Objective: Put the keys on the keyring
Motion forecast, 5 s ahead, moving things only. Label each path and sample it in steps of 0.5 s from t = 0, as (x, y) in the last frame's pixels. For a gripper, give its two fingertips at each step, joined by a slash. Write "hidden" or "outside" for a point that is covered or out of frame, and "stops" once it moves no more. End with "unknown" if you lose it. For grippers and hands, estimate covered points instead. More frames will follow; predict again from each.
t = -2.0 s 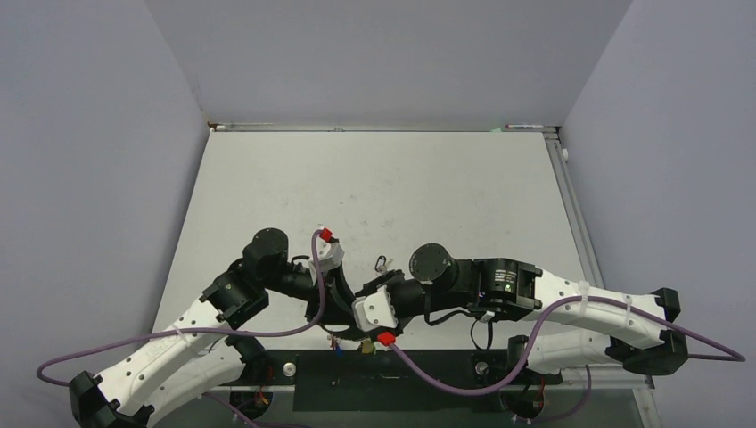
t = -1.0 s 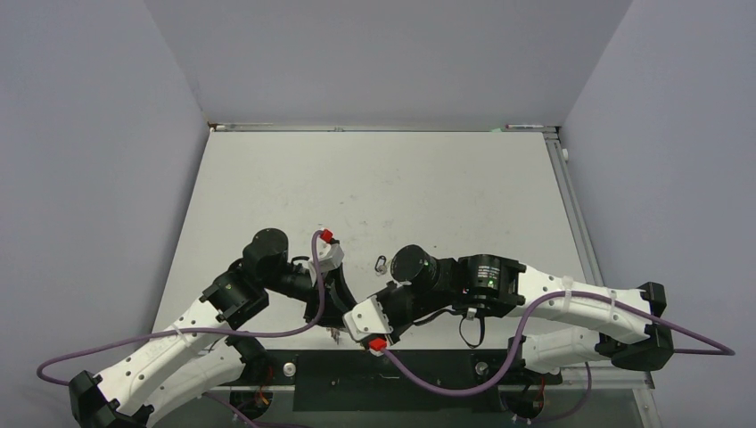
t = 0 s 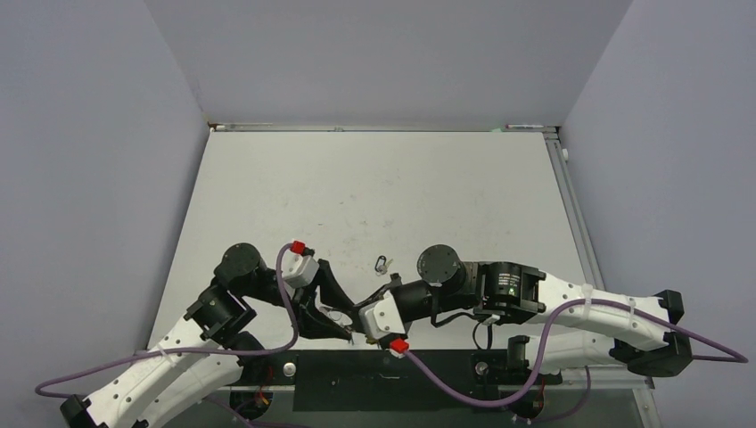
metal keyring plate with tagged keys: (345, 325) (350, 335) (348, 331) (351, 330) (351, 326) (347, 320) (342, 299) (324, 276) (317, 269) stops
robot's left gripper: (360, 313)/(352, 335) (360, 309)/(347, 343) (363, 311)/(351, 339) (363, 315)/(355, 333) (361, 320)/(359, 325) (362, 307)/(361, 311) (356, 283)/(357, 287) (334, 253)/(337, 257) (328, 248)/(331, 251) stops
robot's right gripper: (353, 313)/(351, 308) (359, 325)/(358, 320) (351, 321)/(350, 316) (347, 315)/(345, 310) (347, 315)/(346, 310) (359, 319)/(356, 284) (375, 255)/(396, 230) (378, 245)/(402, 239) (381, 258)/(395, 257) (380, 269)/(387, 269) (380, 268)/(383, 268)

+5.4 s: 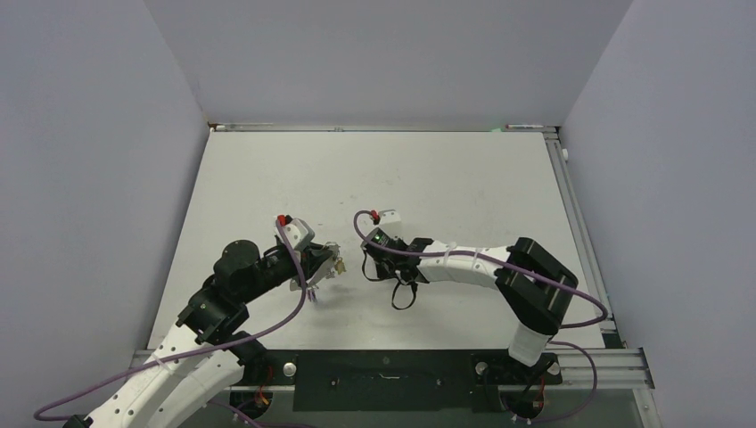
metal keyring plate with tagged keys: (317, 267) (317, 267) (319, 270) (304, 259) (300, 256) stops
robot's left gripper: (329, 248)/(331, 251) (329, 248)/(331, 251) (330, 251)/(333, 254) (316, 239)/(319, 242) (305, 234)/(309, 236) stops
robot's right gripper: (383, 268)/(386, 267) (376, 256)/(379, 254) (376, 260)/(379, 257) (357, 302)/(371, 288) (361, 341)/(379, 334) (357, 354)/(370, 351) (359, 355)/(367, 353) (357, 354)/(364, 352) (342, 351)/(351, 348) (347, 351)/(361, 347) (341, 360)/(353, 356)

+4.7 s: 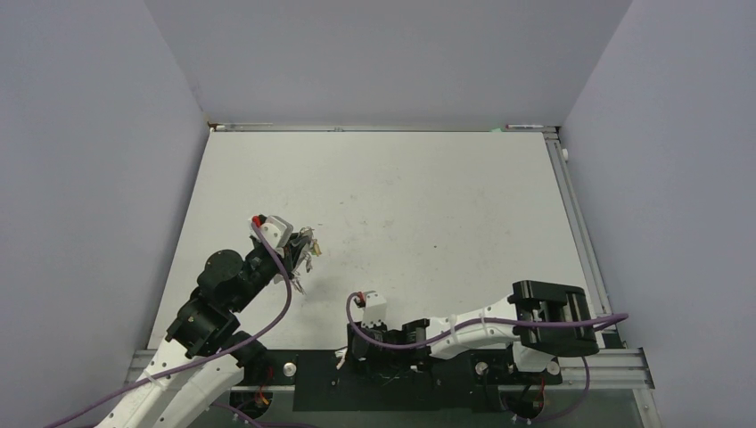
metal keyring plate with tagged keys: (297, 254) (297, 254) (297, 254) (297, 254) (297, 254) (297, 254) (297, 254) (297, 254) (299, 257) (304, 260) (309, 264)
key with black tag: (343, 357) (340, 357) (338, 357) (338, 357) (338, 357) (338, 357) (338, 357) (338, 357) (341, 344) (345, 322) (348, 300)
robot's right gripper: (348, 357)/(360, 353) (339, 355)/(350, 351) (321, 328)/(330, 321) (347, 348)/(355, 335) (350, 349)/(353, 338) (348, 355)/(349, 348) (347, 352)/(347, 345) (344, 352)/(345, 346) (343, 350)/(343, 347) (342, 335)/(342, 331) (348, 295)/(349, 291)

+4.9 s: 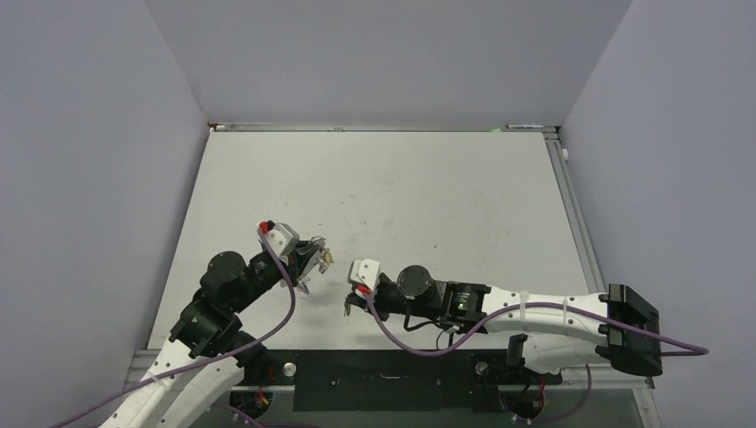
metal keyring plate with tagged keys: (307, 264) (315, 266) (322, 268) stops
key with black tag: (348, 304) (347, 282) (346, 259) (338, 254) (331, 265) hidden hidden hidden hidden hidden hidden
robot's left gripper: (314, 242)/(317, 245) (324, 247)/(326, 251) (328, 250)/(331, 253) stops
robot's right gripper: (347, 300)/(348, 296) (348, 258)/(349, 255) (345, 255)/(346, 251) (336, 256)/(337, 252) (324, 269)/(325, 265) (327, 258)/(328, 254) (325, 257)/(326, 253) (326, 253)/(328, 249) (326, 253)/(327, 249) (326, 252)/(328, 248) (331, 248)/(332, 244)

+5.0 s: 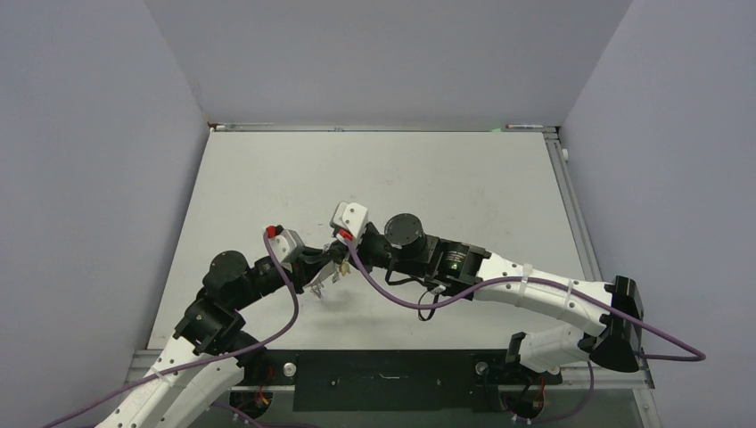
metal keyring plate with tagged keys: (324, 268) (325, 269) (328, 272) (334, 282) (340, 292) (344, 294) (344, 295) (342, 300) (340, 306) (344, 299) (348, 295)
key with black tag: hidden (332, 251) (326, 244) (340, 262) (354, 280) (359, 285) (360, 288) (363, 297) (367, 310) (368, 321) (370, 321)
robot's left gripper: (330, 252)/(333, 255) (332, 254)/(334, 257) (334, 257)/(336, 261) (335, 259)/(337, 263) (346, 275)/(348, 279) (349, 281)/(350, 285) (350, 282)/(350, 287) (350, 283)/(351, 288) (349, 276)/(351, 289) (348, 270)/(352, 288) (344, 263)/(351, 286)
robot's right gripper: (331, 248)/(332, 244) (333, 246)/(334, 242) (334, 250)/(340, 234) (355, 262)/(361, 239) (342, 278)/(342, 257) (342, 281)/(341, 271) (342, 283)/(341, 271) (342, 282)/(342, 277) (344, 279)/(343, 274) (347, 272)/(347, 267) (356, 270)/(356, 265)

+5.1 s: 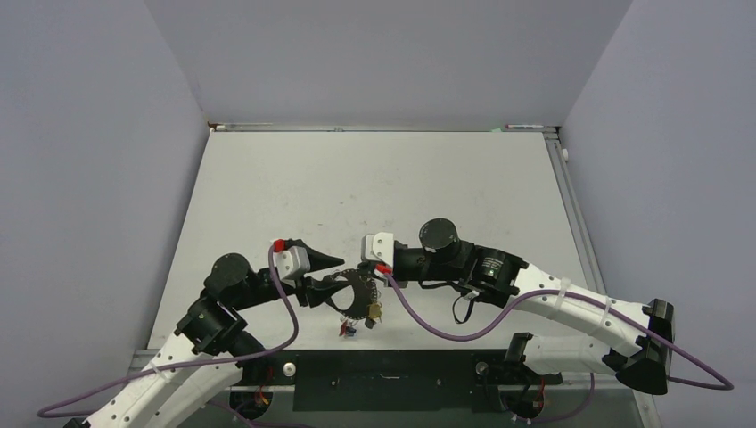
key with black tag: (371, 319) (374, 323) (375, 325) (375, 324) (374, 320) (372, 316) (367, 297) (356, 325) stops
robot's left gripper: (344, 262)/(350, 280) (355, 268)/(357, 279) (355, 271)/(357, 279) (356, 273)/(358, 280) (354, 274)/(355, 278) (346, 266)/(347, 269) (342, 272)/(343, 276) (340, 277)/(341, 281) (339, 277)/(340, 281) (339, 277)/(340, 281) (338, 268)/(342, 290)
robot's right gripper: (358, 271)/(358, 266) (359, 275)/(359, 270) (360, 280)/(360, 275) (359, 282)/(359, 278) (358, 287)/(359, 267) (369, 281)/(373, 245) (360, 282)/(360, 256) (348, 285)/(346, 268) (345, 286)/(343, 274) (344, 283)/(343, 278) (348, 279)/(348, 274)

